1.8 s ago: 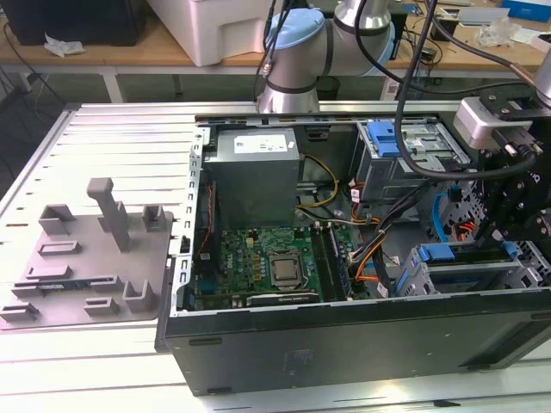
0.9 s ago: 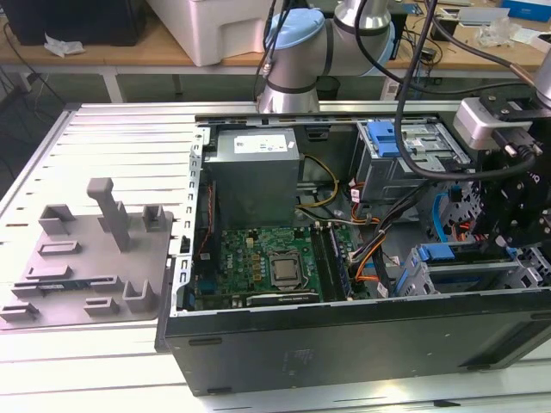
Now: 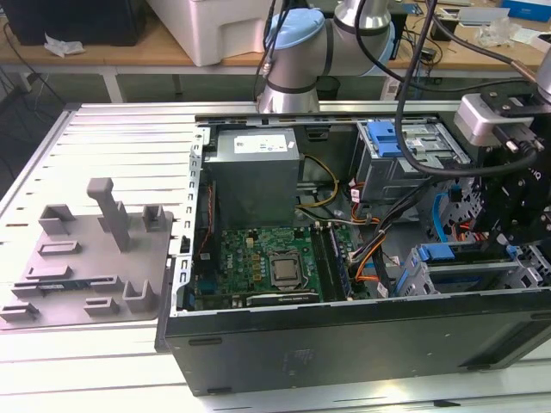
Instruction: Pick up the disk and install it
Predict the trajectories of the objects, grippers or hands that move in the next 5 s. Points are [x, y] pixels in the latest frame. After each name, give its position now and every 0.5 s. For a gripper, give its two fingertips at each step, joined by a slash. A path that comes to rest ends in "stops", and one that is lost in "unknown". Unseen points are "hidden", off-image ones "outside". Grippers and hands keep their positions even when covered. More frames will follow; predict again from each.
gripper: [482, 230]/[493, 247] [482, 220]/[493, 237] [479, 206]/[490, 222] [479, 193]/[491, 207] [479, 190]/[490, 204] [479, 190]/[491, 204] [479, 190]/[491, 204] [479, 190]/[491, 204] [476, 184]/[487, 198] [479, 187]/[491, 199] [479, 188]/[492, 199]

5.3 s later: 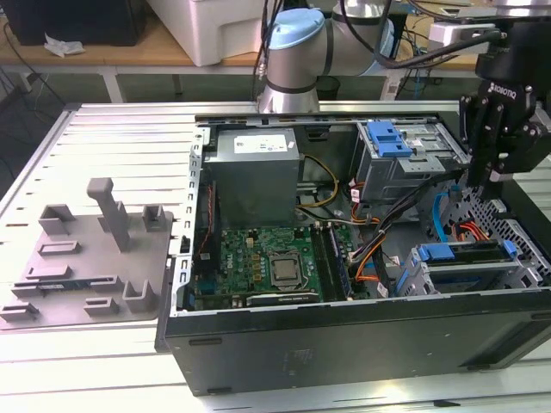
gripper: [474, 185]/[487, 196] [467, 182]/[479, 193] [463, 184]/[476, 194] [458, 184]/[471, 194] [457, 183]/[470, 191] [457, 186]/[470, 194] [456, 188]/[468, 195] [454, 189]/[466, 196] stops

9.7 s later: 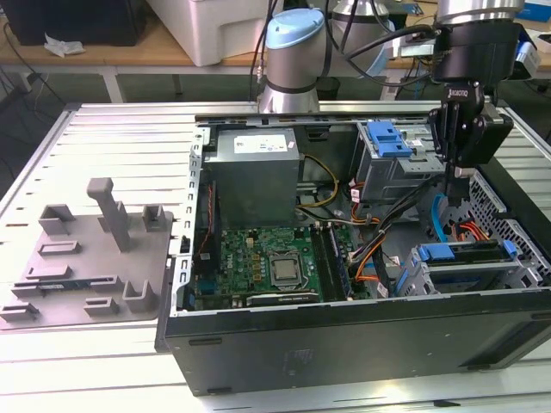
blue SATA data cable: [441, 212] [441, 212] [441, 212] [442, 213] [443, 215] [444, 217] [445, 218] [447, 219] stops
gripper: [454, 195]/[457, 196] [454, 195]/[457, 196] [454, 195]/[457, 197] [457, 197]/[459, 199] [458, 201]/[461, 203] [461, 206]/[464, 208] [465, 212]/[468, 215] [468, 217]/[470, 219] [470, 221]/[472, 223] stops

